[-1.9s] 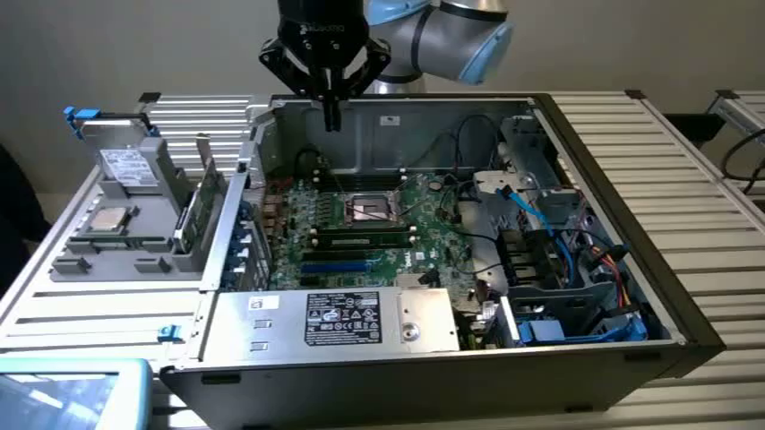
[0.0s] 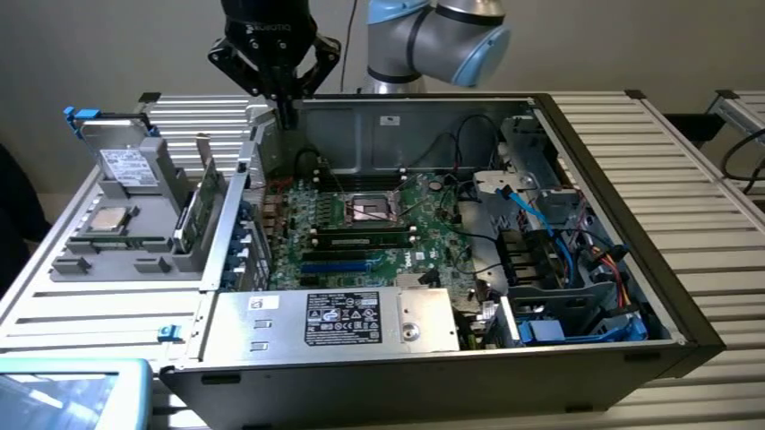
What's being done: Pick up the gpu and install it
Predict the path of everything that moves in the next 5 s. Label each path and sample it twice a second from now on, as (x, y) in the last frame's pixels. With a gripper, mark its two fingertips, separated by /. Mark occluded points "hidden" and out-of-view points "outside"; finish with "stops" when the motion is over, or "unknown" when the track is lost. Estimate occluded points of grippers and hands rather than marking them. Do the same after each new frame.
gripper: (291, 124)/(289, 124) (271, 124)/(269, 124) (251, 124)/(249, 124) (232, 125)/(230, 125) (212, 125)/(210, 125) (193, 126)/(191, 126) (182, 127)/(180, 127) (174, 128)/(172, 128) (170, 131)/(168, 131) stops

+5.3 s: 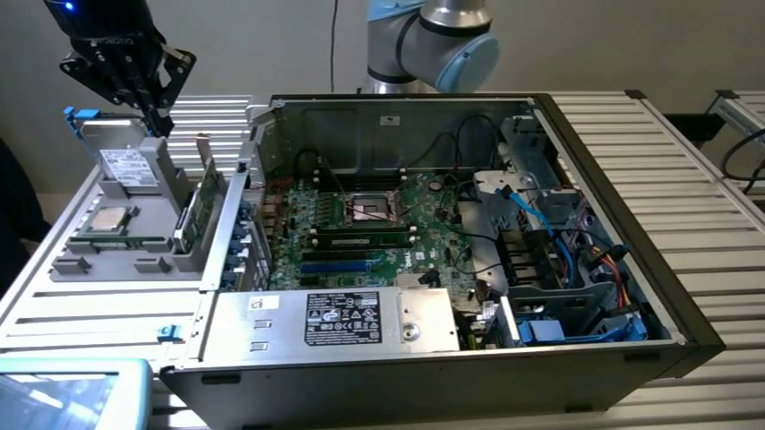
gripper: (165, 131)/(163, 131) (165, 131)/(163, 131) (167, 131)/(162, 131) (175, 131)/(153, 130) (181, 131)/(147, 130) (180, 133)/(146, 132) (179, 135)/(146, 133) (182, 140)/(149, 138) (184, 146)/(152, 144) (184, 152)/(152, 150) (182, 158)/(151, 155)

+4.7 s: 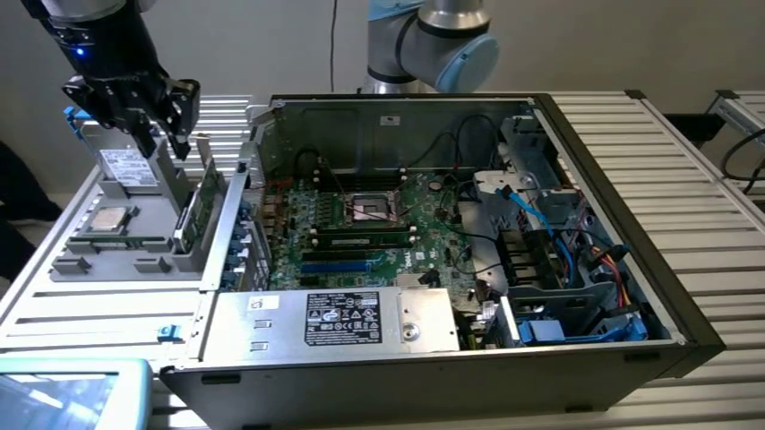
gripper: (183, 154)/(152, 152) (183, 160)/(152, 158) (185, 165)/(154, 163) (187, 171)/(157, 168) (190, 176)/(160, 174) (193, 181)/(164, 179) (196, 185)/(167, 183) (198, 187)/(169, 185) (200, 192)/(171, 190) (201, 196)/(173, 194) (201, 199)/(173, 196)

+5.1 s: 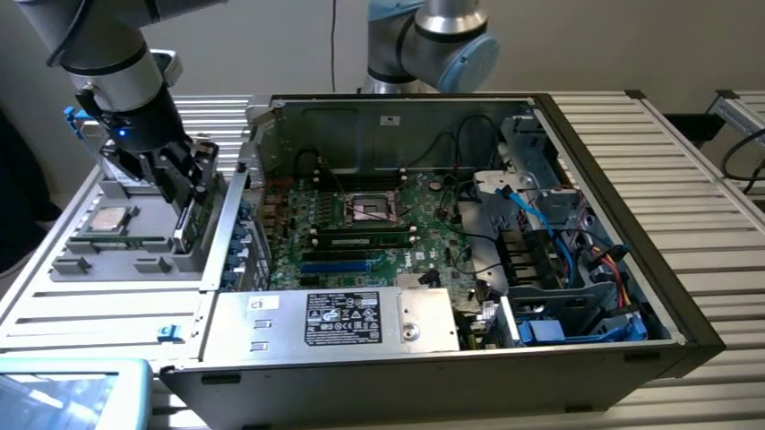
gripper: (201, 199)/(173, 197) (204, 203)/(176, 201) (206, 207)/(179, 205) (207, 210)/(180, 208) (208, 211)/(181, 209) (209, 212)/(182, 210) (210, 213)/(182, 210) (204, 213)/(188, 211) (202, 213)/(189, 212) (200, 209)/(187, 208) (195, 198)/(182, 197)

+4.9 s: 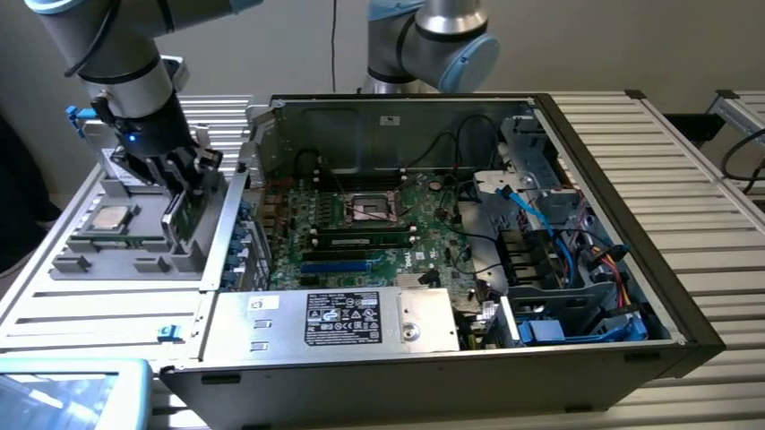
green graphics card: (188, 201) (183, 194) (181, 190) (180, 189) (180, 189) (179, 186) (176, 182) (174, 178) (170, 171) (165, 162) (158, 149)
gripper: (196, 200)/(183, 199) (192, 190)/(178, 189) (189, 185)/(174, 184) (188, 185)/(173, 184) (187, 185)/(173, 184) (184, 179)/(170, 178) (183, 176)/(168, 175) (181, 174)/(167, 172) (178, 168)/(163, 167) (173, 156)/(157, 155) (166, 141)/(150, 140)

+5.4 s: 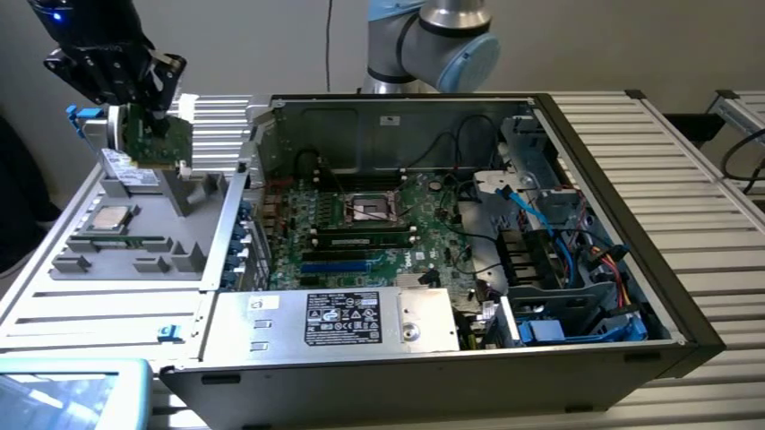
green graphics card: (152, 139) (146, 118) (149, 100) (153, 82) (157, 64) (166, 45) (179, 28) (197, 24) (219, 23) (243, 24) (268, 25)
gripper: (160, 129)/(144, 128) (156, 113)/(139, 111) (158, 96)/(141, 94) (165, 78)/(147, 77) (171, 58)/(152, 57) (178, 37)/(157, 35) (188, 14)/(167, 12) (203, 6)/(181, 3) (227, 8)/(205, 6) (251, 11)/(229, 8) (277, 12)/(255, 10)

